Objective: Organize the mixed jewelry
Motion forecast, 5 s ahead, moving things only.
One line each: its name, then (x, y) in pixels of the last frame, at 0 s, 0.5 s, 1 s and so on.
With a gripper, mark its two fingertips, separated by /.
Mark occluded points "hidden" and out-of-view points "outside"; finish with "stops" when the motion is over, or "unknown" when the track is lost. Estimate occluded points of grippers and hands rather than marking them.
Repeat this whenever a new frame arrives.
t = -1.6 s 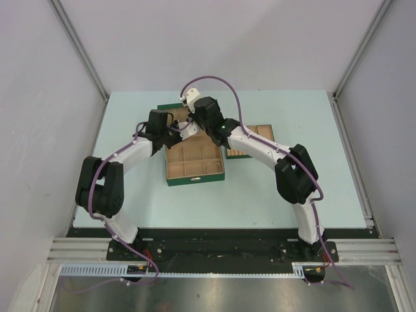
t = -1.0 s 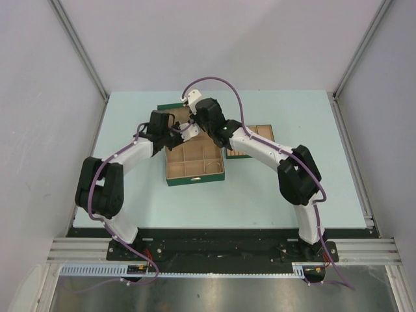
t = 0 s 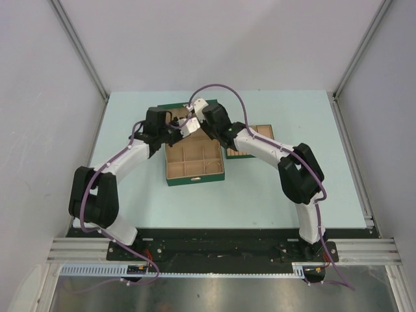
robot's right gripper: (209, 129)/(212, 126) (215, 130)/(218, 127) (226, 122)/(229, 119) (228, 124)/(232, 121) (229, 126)/(232, 124) (229, 127)/(232, 124) (222, 122)/(227, 118) (217, 126)/(223, 122) (214, 120)/(220, 117) (217, 118)/(219, 117) (217, 117)/(219, 116)

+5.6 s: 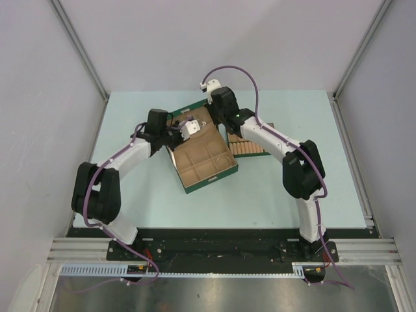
robot's left gripper: (186, 140)/(186, 140) (181, 138)/(181, 138) (181, 143)/(181, 143) (181, 141)/(181, 141) (182, 134)/(182, 134) (182, 131)/(182, 131) (182, 132)/(182, 132) (183, 132)/(183, 132) stops
robot's right gripper: (214, 114)/(216, 113) (210, 114)/(211, 114) (208, 113)/(208, 113) (208, 115)/(209, 115) (212, 114)/(214, 113) (211, 127)/(218, 122) (203, 126)/(211, 120) (200, 127)/(208, 121) (201, 126)/(209, 120) (198, 123)/(206, 116) (194, 126)/(202, 119)

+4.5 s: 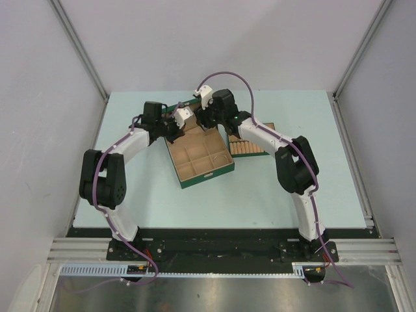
robot's right gripper: (197, 123)/(205, 116) (194, 126)/(202, 119) (193, 127)/(200, 120) (192, 127)/(199, 120) (195, 126)/(203, 119) (202, 122)/(211, 115) (201, 122)/(211, 115) (198, 129)/(207, 122) (196, 132)/(204, 125) (194, 133)/(202, 126) (192, 134)/(200, 127)

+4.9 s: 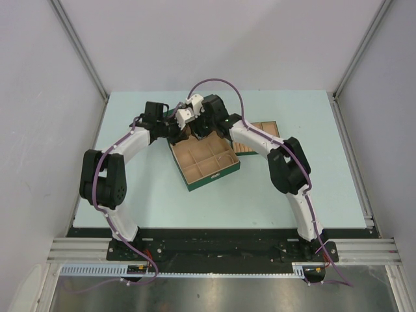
robot's left gripper: (189, 138)/(189, 138) (189, 138)/(189, 138) (191, 134)/(191, 134) (193, 130)/(193, 130) (193, 134)/(193, 134) (190, 133)/(190, 133) (187, 134)/(187, 134) (188, 131)/(188, 131) (186, 126)/(186, 126) stops
robot's right gripper: (192, 134)/(200, 127) (192, 134)/(200, 127) (192, 133)/(203, 124) (192, 128)/(203, 118) (198, 133)/(208, 122) (199, 133)/(207, 123) (202, 132)/(204, 129) (202, 130)/(203, 130) (204, 132)/(204, 132) stops

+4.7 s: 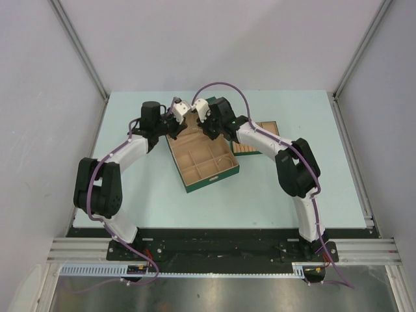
robot's left gripper: (186, 125)/(186, 125) (186, 125)/(186, 125) (186, 125)/(186, 125) (185, 124)/(185, 124) (188, 131)/(188, 131) (195, 135)/(195, 136) (202, 130)/(203, 132) (200, 132)/(201, 134) (198, 137)/(199, 139) (197, 140)/(198, 143) (193, 129)/(195, 133)
robot's right gripper: (204, 133)/(205, 133) (206, 134)/(206, 133) (206, 134)/(207, 132) (205, 134)/(209, 129) (204, 138)/(208, 132) (213, 128)/(220, 121) (226, 123)/(234, 117) (226, 128)/(235, 122) (229, 131)/(237, 125) (230, 131)/(238, 125) (232, 129)/(241, 124)

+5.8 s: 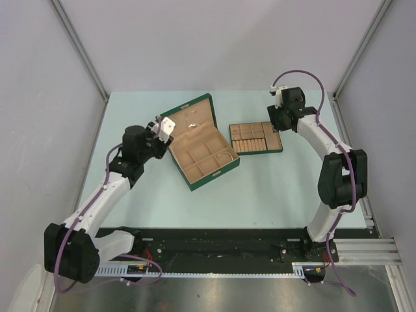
green jewelry box with hinged lid: (198, 142) (199, 142) (200, 137) (197, 133) stops
silver necklace: (192, 120) (193, 120) (196, 116) (198, 111) stops
robot's left gripper: (157, 135)/(167, 142) (160, 130)/(169, 136) (161, 118)/(170, 123) (162, 107)/(172, 112) (161, 102)/(172, 109) (155, 107)/(170, 116) (154, 117)/(170, 126) (153, 123)/(169, 132) (149, 126)/(166, 135) (148, 129)/(165, 138) (148, 131)/(164, 140)
robot's right gripper: (274, 128)/(284, 125) (277, 137)/(289, 134) (277, 141)/(288, 138) (276, 139)/(288, 136) (275, 139)/(287, 136) (273, 140)/(285, 137) (274, 137)/(285, 134) (277, 138)/(283, 136) (279, 137)/(279, 137) (285, 140)/(285, 140) (288, 129)/(288, 129)

